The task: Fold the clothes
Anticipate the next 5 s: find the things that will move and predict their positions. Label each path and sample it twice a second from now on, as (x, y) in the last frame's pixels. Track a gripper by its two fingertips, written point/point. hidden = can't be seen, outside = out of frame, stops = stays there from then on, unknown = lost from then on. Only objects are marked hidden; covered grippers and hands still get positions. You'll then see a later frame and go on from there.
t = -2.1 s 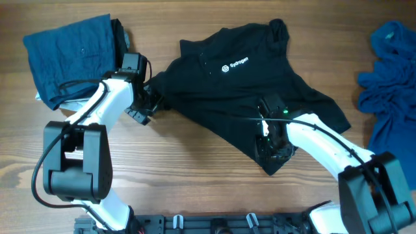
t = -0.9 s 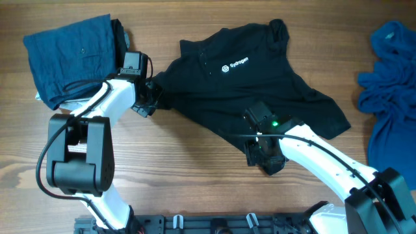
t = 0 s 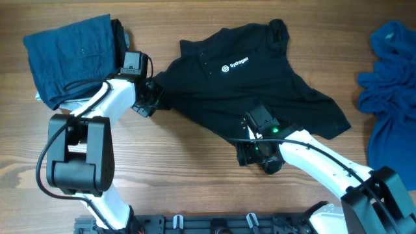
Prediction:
black polo shirt with white logo: (250, 90) (250, 90) (250, 90) (250, 90) (247, 88) (233, 76) (204, 54) (210, 60) (235, 56) (229, 17) (215, 48)
robot's left gripper: (155, 108)/(162, 98) (155, 109)/(163, 98) (155, 109)/(163, 98) (156, 108)/(162, 99) (162, 103)/(162, 103) (160, 38)/(160, 38) outside outside outside outside (152, 43)/(152, 43)
robot's right gripper: (239, 158)/(261, 154) (253, 159)/(272, 147) (254, 163)/(264, 156) (258, 160)/(259, 160) (257, 159)/(258, 158) (269, 105)/(269, 105) (346, 30)/(346, 30) (384, 16)/(385, 15) (385, 2)/(385, 2) outside (307, 50)/(307, 50)

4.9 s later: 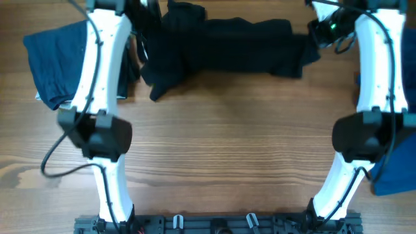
black polo shirt with white logo: (214, 47) (218, 51) (225, 57) (226, 75) (228, 80) stops
robot's left gripper: (150, 28)/(150, 28) (169, 58)/(169, 58) (177, 82)/(177, 82) (191, 126)/(191, 126) (187, 137)/(196, 137) (161, 99)/(162, 99) (153, 93)/(158, 90) (144, 99)/(156, 92) (150, 102)/(159, 97) (153, 102)/(153, 102) (150, 95)/(150, 95)
robot's right gripper: (309, 41)/(309, 41) (320, 64)/(320, 63) (318, 92)/(318, 92) (306, 128)/(306, 129) (306, 125)/(325, 130) (304, 99)/(322, 103) (305, 83)/(320, 86) (304, 82)/(320, 85) (304, 82)/(320, 85) (310, 79)/(315, 80) (297, 54)/(305, 55)

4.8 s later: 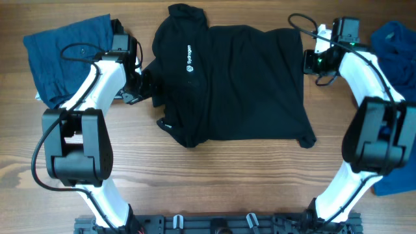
robot's right gripper: (301, 65)/(308, 65) (290, 47)/(299, 49) (288, 53)/(296, 56) (288, 54)/(295, 58) (291, 57)/(299, 62) (289, 55)/(296, 60) (287, 55)/(292, 57) (292, 55)/(294, 56) (291, 55)/(295, 57) (289, 56)/(289, 56) (308, 49)/(308, 49)

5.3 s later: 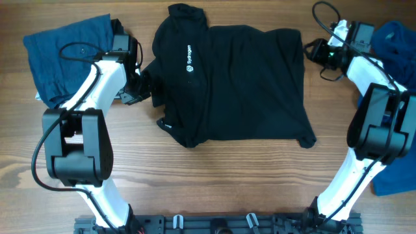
robot's right gripper: (303, 48)/(311, 52) (289, 52)/(296, 56) (284, 51)/(292, 55) (289, 52)/(289, 52) (308, 48)/(309, 48) (296, 50)/(301, 53) (293, 49)/(300, 53) (293, 52)/(300, 55) (285, 52)/(290, 53) (298, 46)/(298, 46) (316, 43)/(327, 55)

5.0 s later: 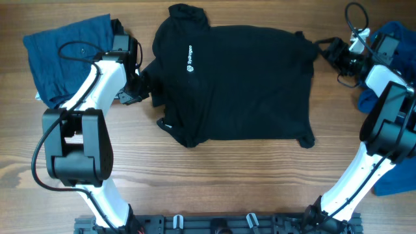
robot's left gripper: (144, 97)/(145, 97) (148, 79)/(151, 78) (154, 82)/(156, 81) (154, 85)/(156, 84) (154, 93)/(156, 92) stops
robot's right gripper: (316, 45)/(327, 57) (334, 58)/(357, 73) (325, 82)/(340, 91) (306, 108)/(307, 109) (308, 129)/(320, 136) (298, 127)/(307, 136) (302, 120)/(311, 130) (302, 121)/(309, 131) (301, 129)/(308, 139) (302, 135)/(302, 135) (313, 105)/(313, 105)

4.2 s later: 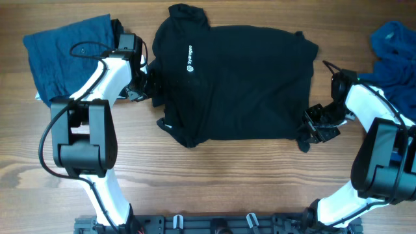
robot's right gripper: (299, 130)/(306, 141) (309, 137)/(309, 137) (271, 104)/(271, 104) (255, 95)/(279, 94) (257, 117)/(271, 122) (255, 129)/(267, 139) (254, 117)/(266, 128) (260, 122)/(261, 122) (276, 129)/(277, 129) (274, 134)/(285, 143) (267, 134)/(276, 142)

